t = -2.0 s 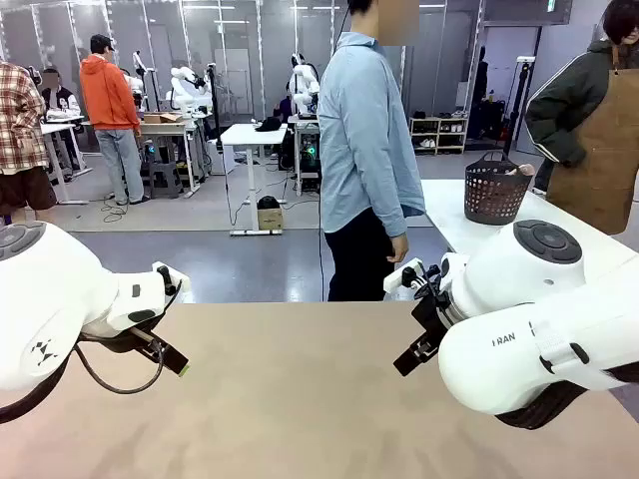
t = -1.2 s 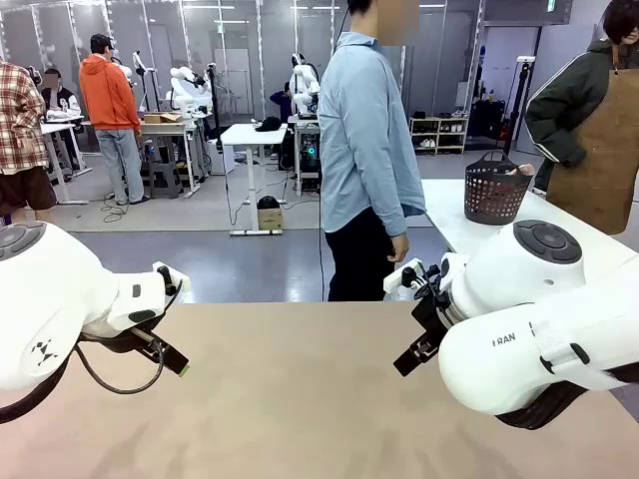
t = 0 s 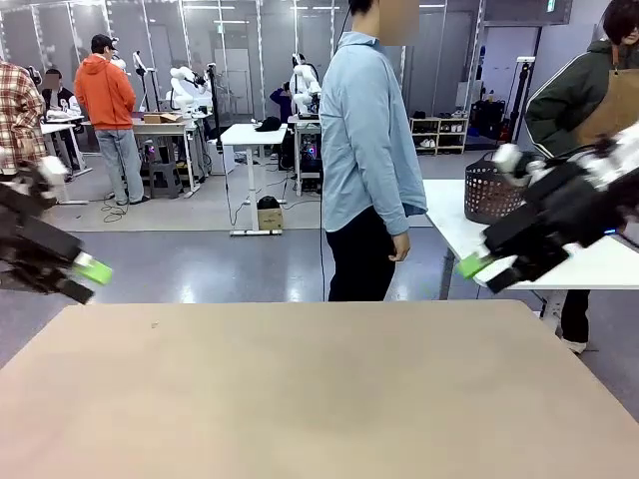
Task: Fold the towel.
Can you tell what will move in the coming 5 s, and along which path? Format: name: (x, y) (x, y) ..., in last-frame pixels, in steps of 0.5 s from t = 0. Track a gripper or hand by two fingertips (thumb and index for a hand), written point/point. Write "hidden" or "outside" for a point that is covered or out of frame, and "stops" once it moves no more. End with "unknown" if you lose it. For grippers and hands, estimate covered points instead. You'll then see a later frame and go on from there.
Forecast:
black perforated basket: (496, 192) (496, 192) (496, 192) (496, 192) (496, 191) (477, 190) (443, 202) (395, 229) (391, 240) (441, 285) (464, 311)
pink towel: (498, 191) (498, 191) (498, 191) (498, 191) (498, 189) (480, 190) (445, 204) (394, 229) (390, 235) (438, 280) (459, 312)
hand on the left: (407, 253)/(397, 260) (410, 252)/(400, 259) (424, 245)/(415, 252) (467, 197)/(466, 205) (485, 179)/(494, 192) (460, 187)/(473, 203) (414, 199)/(428, 217) (356, 206)/(367, 229) (345, 205)/(352, 236) (389, 235)/(389, 271) (430, 263)/(429, 290)
hand on the right: outside outside outside outside (471, 169)/(480, 173) (450, 172)/(457, 176) (428, 173)/(435, 179) (399, 191)/(411, 195) (409, 198)/(423, 203) (456, 239)/(471, 242) (481, 259)/(495, 261)
robot's left gripper: (97, 280)/(84, 298) outside outside outside stops
robot's right gripper: (496, 292)/(471, 271) (623, 300)/(632, 253) outside outside stops

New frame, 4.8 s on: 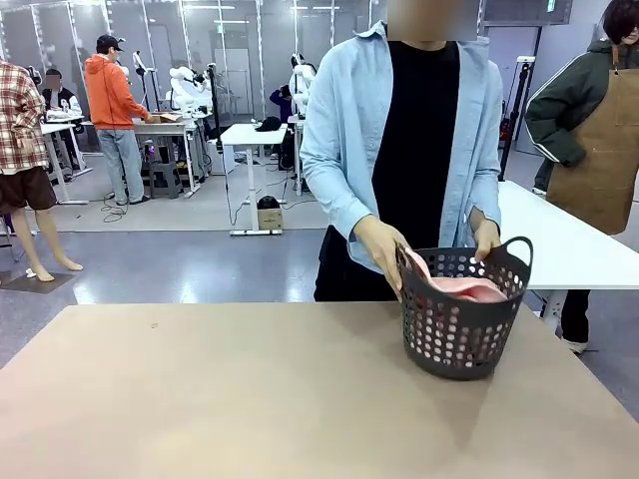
pink towel: (458, 310) (459, 315) (455, 276) (324, 243) (281, 327) (278, 349) (286, 332) (290, 308) (277, 287) (272, 302) (267, 317)
hand on the left: (409, 251)/(402, 288) (460, 280)/(468, 293) (441, 245)/(438, 261) (286, 203)/(286, 217) (288, 286)/(289, 295) (240, 317)/(206, 333) (268, 262)/(244, 275) (302, 197)/(297, 203) (261, 167)/(256, 176) (222, 216)/(221, 226) (183, 265)/(187, 276)
hand on the right: (479, 258)/(494, 261) (484, 260)/(495, 261) (486, 259)/(495, 262) (491, 261)/(496, 261) (495, 254)/(499, 258) (416, 260)/(430, 255) (358, 253)/(369, 253) (317, 246)/(320, 255) (308, 255)/(304, 267) (333, 258)/(329, 272) (358, 261)/(354, 277)

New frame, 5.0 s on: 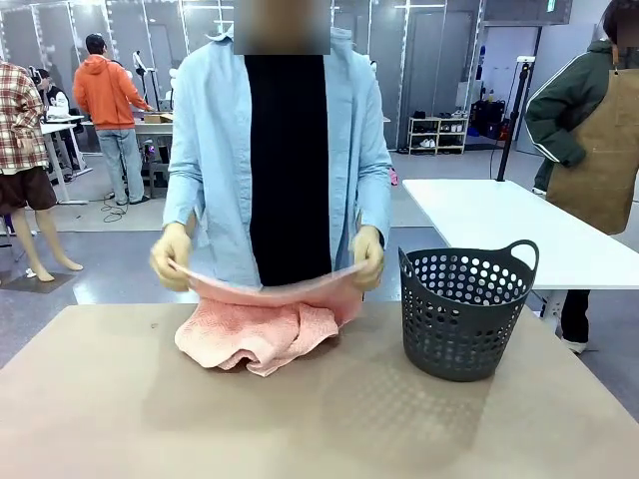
pink towel: (267, 317) (270, 288) (272, 281) (273, 279) (274, 278) (275, 278) (276, 279) (277, 279) (278, 278) stops
hand on the left: (183, 265)/(187, 276) (169, 206)/(163, 220) (168, 192)/(159, 207) (172, 189)/(160, 206) (175, 186)/(161, 205) (176, 186)/(162, 205) (177, 187)/(164, 206) (178, 188)/(165, 207) (173, 185)/(165, 204) (171, 181)/(164, 200) (169, 178)/(164, 197)
hand on the right: (358, 261)/(354, 277) (366, 202)/(370, 217) (373, 189)/(376, 203) (380, 188)/(379, 201) (387, 186)/(383, 199) (391, 187)/(386, 200) (394, 188)/(388, 201) (397, 189)/(391, 202) (397, 187)/(391, 200) (396, 185)/(391, 197) (395, 183)/(390, 195)
robot's left gripper: outside outside outside outside outside outside outside outside outside (109, 161)/(119, 117) (131, 149)/(164, 112)
robot's right gripper: outside outside outside outside outside (621, 237)/(599, 239) (571, 241)/(543, 249) (568, 241)/(543, 250) (543, 212)/(521, 232) (440, 116)/(436, 160) (394, 105)/(401, 148)

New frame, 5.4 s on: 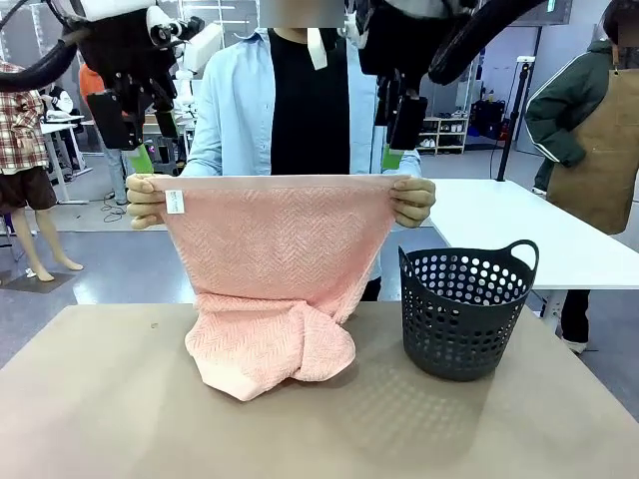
pink towel: (276, 273) (276, 273) (276, 273) (276, 273) (276, 274) (277, 274) (277, 275) (277, 275) (274, 276) (290, 280) (287, 264)
hand on the left: (168, 177)/(164, 197) (166, 177)/(163, 195) (165, 177)/(162, 196) (165, 177)/(162, 196) (167, 178)/(164, 197) (168, 180)/(165, 199) (165, 188)/(167, 206) (158, 200)/(168, 217) (179, 290)/(170, 318) (222, 315)/(213, 340) (244, 291)/(248, 307)
hand on the right: (395, 182)/(390, 194) (395, 181)/(390, 194) (395, 181)/(390, 194) (396, 181)/(391, 194) (397, 182)/(392, 195) (397, 184)/(392, 197) (394, 190)/(387, 201) (391, 200)/(381, 209) (358, 261)/(346, 274) (354, 327)/(348, 349) (338, 327)/(331, 351)
robot's left gripper: (146, 170)/(173, 138) (163, 190)/(184, 160) (179, 209)/(195, 182) (194, 218)/(198, 210) (198, 213)/(198, 212) stops
robot's right gripper: (381, 127)/(387, 166) (376, 154)/(380, 188) (369, 168)/(371, 199) (373, 184)/(373, 205) (366, 196)/(366, 204) (365, 201)/(365, 202) stops

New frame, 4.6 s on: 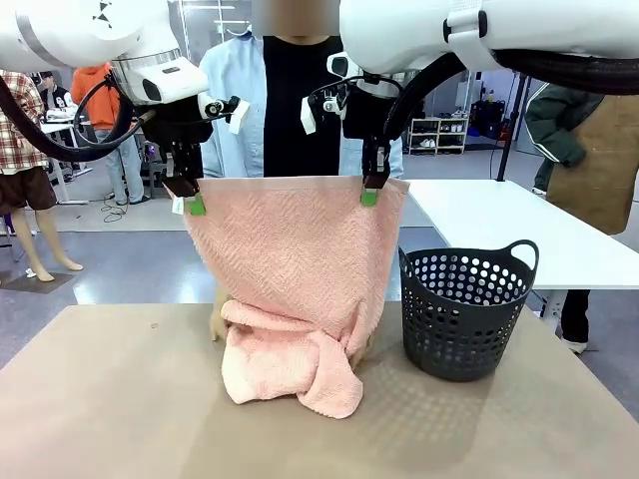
pink towel: (295, 281) (285, 260) (283, 260) (283, 275) stops
hand on the left: (232, 315)/(224, 339) (247, 285)/(254, 299) (242, 281)/(246, 297) (215, 311)/(211, 331) (208, 316)/(204, 335) (189, 265)/(185, 282) (170, 206)/(161, 225) (167, 177)/(160, 196) (166, 177)/(171, 191) stops
hand on the right: (355, 339)/(350, 364) (333, 324)/(326, 348) (333, 310)/(323, 330) (358, 310)/(348, 330) (370, 306)/(363, 324) (378, 260)/(375, 277) (391, 203)/(396, 222) (401, 174)/(403, 194) (399, 175)/(392, 192) (396, 174)/(390, 190) (398, 174)/(390, 187)
robot's left gripper: (200, 213)/(200, 212) (200, 213)/(200, 212) (200, 213)/(200, 212) (200, 213)/(200, 212) (200, 213)/(200, 212) (200, 213)/(200, 212) (200, 213)/(200, 212) (200, 213)/(200, 212) (200, 213)/(200, 212) (199, 214)/(201, 211) (195, 216)/(206, 196)
robot's right gripper: (366, 203)/(366, 203) (366, 203)/(366, 203) (366, 203)/(366, 203) (366, 203)/(366, 203) (366, 203)/(366, 203) (366, 203)/(366, 203) (366, 203)/(366, 203) (366, 203)/(366, 203) (366, 203)/(366, 203) (366, 203)/(366, 203) (365, 185)/(367, 209)

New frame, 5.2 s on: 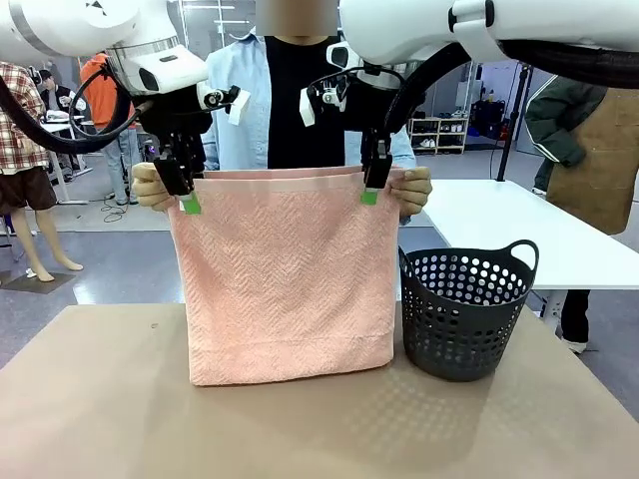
hand on the left: (168, 173)/(173, 186) (170, 162)/(173, 177) (166, 164)/(177, 178) (182, 171)/(171, 189) (171, 164)/(172, 180) (174, 161)/(173, 177) (175, 157)/(171, 178) (171, 158)/(171, 179) (165, 160)/(172, 180) (161, 165)/(173, 184) (176, 224)/(184, 247)
hand on the right: (399, 174)/(390, 185) (408, 164)/(399, 175) (411, 159)/(401, 171) (404, 159)/(394, 170) (401, 153)/(396, 164) (407, 156)/(398, 167) (409, 159)/(398, 171) (410, 162)/(398, 175) (410, 166)/(398, 178) (398, 187)/(384, 199) (366, 247)/(359, 266)
robot's left gripper: (194, 212)/(204, 193) (185, 189)/(198, 160) (189, 181)/(202, 149) (202, 181)/(214, 152) (199, 195)/(212, 170) (209, 199)/(209, 199) (210, 204)/(212, 201) stops
robot's right gripper: (365, 181)/(367, 205) (369, 148)/(372, 179) (366, 129)/(372, 163) (362, 133)/(369, 164) (368, 156)/(376, 182) (365, 184)/(367, 191) (365, 187)/(365, 187) stops

